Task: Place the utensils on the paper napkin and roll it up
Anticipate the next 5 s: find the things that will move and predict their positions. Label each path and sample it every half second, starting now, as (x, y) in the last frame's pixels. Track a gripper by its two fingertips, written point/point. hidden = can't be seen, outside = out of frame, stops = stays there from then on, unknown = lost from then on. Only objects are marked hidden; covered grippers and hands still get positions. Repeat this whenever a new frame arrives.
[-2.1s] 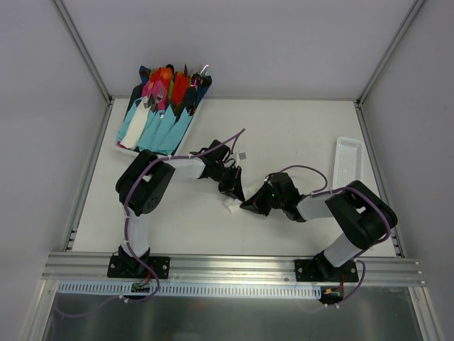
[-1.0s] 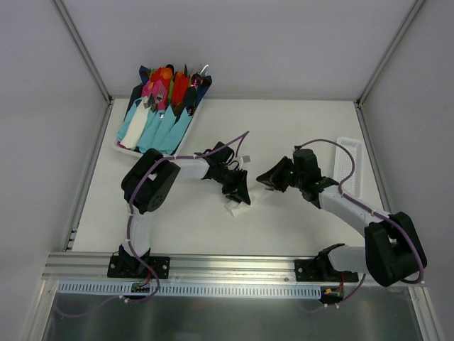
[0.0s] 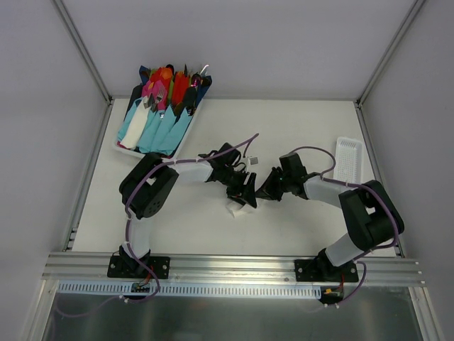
robot's left gripper: (247, 206)/(255, 207) (247, 206)/(255, 208) (245, 201)/(255, 205) (248, 202)/(251, 202) (246, 212)/(247, 212) (246, 213)/(249, 213) (246, 212)/(252, 213) (233, 186)/(240, 186) (241, 197)/(249, 199) (246, 200)/(253, 202) (247, 201)/(250, 202)
robot's right gripper: (254, 195)/(254, 195) (255, 200)/(255, 200) (254, 202)/(254, 202) (254, 202)/(254, 202) (254, 202)/(254, 202) (255, 198)/(255, 198) (252, 211)/(252, 211) stops

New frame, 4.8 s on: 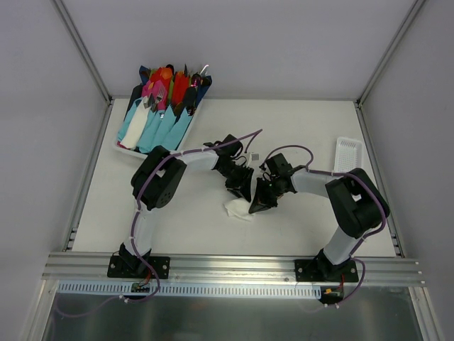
white napkin roll with metal utensils: (247, 204) (247, 204) (248, 203) (245, 199) (243, 196) (243, 193) (243, 190) (245, 189) (245, 187) (245, 181) (244, 176)
robot's left gripper: (247, 201)/(251, 202) (248, 202)/(250, 202) (246, 201)/(248, 201) (243, 195)/(244, 195) (243, 192)/(244, 192) (242, 191)/(243, 191) (243, 186)/(244, 185) (245, 185)/(246, 185) (244, 186)/(245, 185) (244, 182)/(244, 182) (238, 177)/(242, 176)
robot's right gripper: (252, 213)/(252, 213) (252, 213)/(252, 213) (266, 206)/(271, 207) (260, 201)/(271, 208) (254, 191)/(265, 200) (248, 185)/(257, 194) (247, 185)/(255, 194) (247, 181)/(252, 192) (248, 181)/(250, 185) (248, 177)/(249, 179) (246, 167)/(247, 167)

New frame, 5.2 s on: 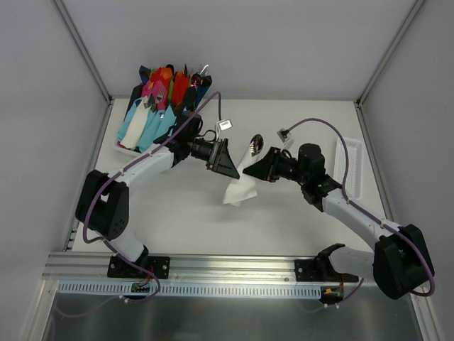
white napkin roll with metal utensils: (243, 174) (236, 181) (234, 181) (233, 179) (233, 183) (231, 188) (231, 190) (231, 189) (229, 186) (224, 174) (218, 161)
robot's left gripper: (237, 176)/(240, 176) (237, 171)/(238, 172) (237, 169)/(238, 168) (238, 166)/(239, 165) (238, 168)/(240, 166) (237, 164)/(239, 164) (237, 170)/(238, 169) (237, 172)/(237, 170) (237, 172)/(237, 170) (236, 169)/(236, 168) (219, 143)/(220, 142)
robot's right gripper: (244, 170)/(245, 170) (235, 177)/(237, 176) (233, 177)/(235, 176) (232, 176)/(234, 174) (231, 179)/(233, 178) (229, 184)/(231, 183) (229, 186)/(230, 184) (228, 183)/(230, 182) (228, 182)/(229, 181) (228, 181)/(229, 179) (246, 154)/(247, 153)

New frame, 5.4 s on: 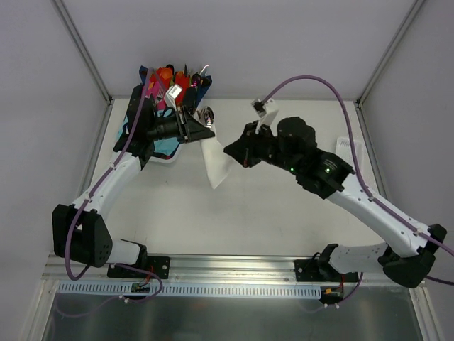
robot's right gripper: (225, 149)/(225, 149) (225, 154)/(237, 150) (226, 158)/(236, 156) (239, 153)/(239, 153) (233, 157)/(233, 157) (245, 148)/(250, 147) (218, 161)/(224, 158) (224, 163)/(236, 160) (223, 163)/(232, 160) (220, 162)/(226, 161) (219, 161)/(221, 161)

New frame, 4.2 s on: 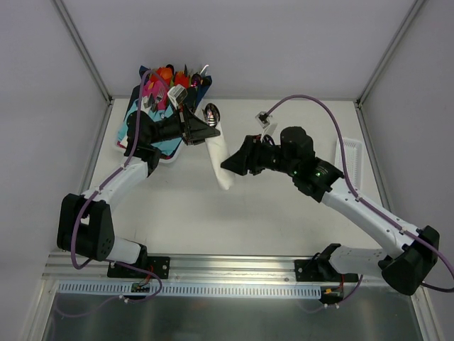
white napkin roll with metal utensils: (219, 149) (220, 151) (217, 150) (216, 146) (200, 128) (169, 110) (165, 114) (166, 116) (165, 118) (157, 123) (158, 124)
robot's left gripper: (220, 133)/(220, 132) (221, 134)/(221, 133) (221, 135)/(221, 133) (212, 133)/(213, 129) (173, 125)/(178, 119) (136, 137)/(145, 133) (131, 144)/(141, 140) stops
robot's right gripper: (222, 163)/(231, 161) (220, 160)/(224, 159) (218, 161)/(218, 161) (218, 157)/(218, 157) (203, 135)/(203, 135) (169, 115)/(169, 115) (166, 124)/(166, 124) (166, 124)/(166, 124) (164, 125)/(164, 125) (157, 131)/(157, 131) (158, 133)/(158, 133)

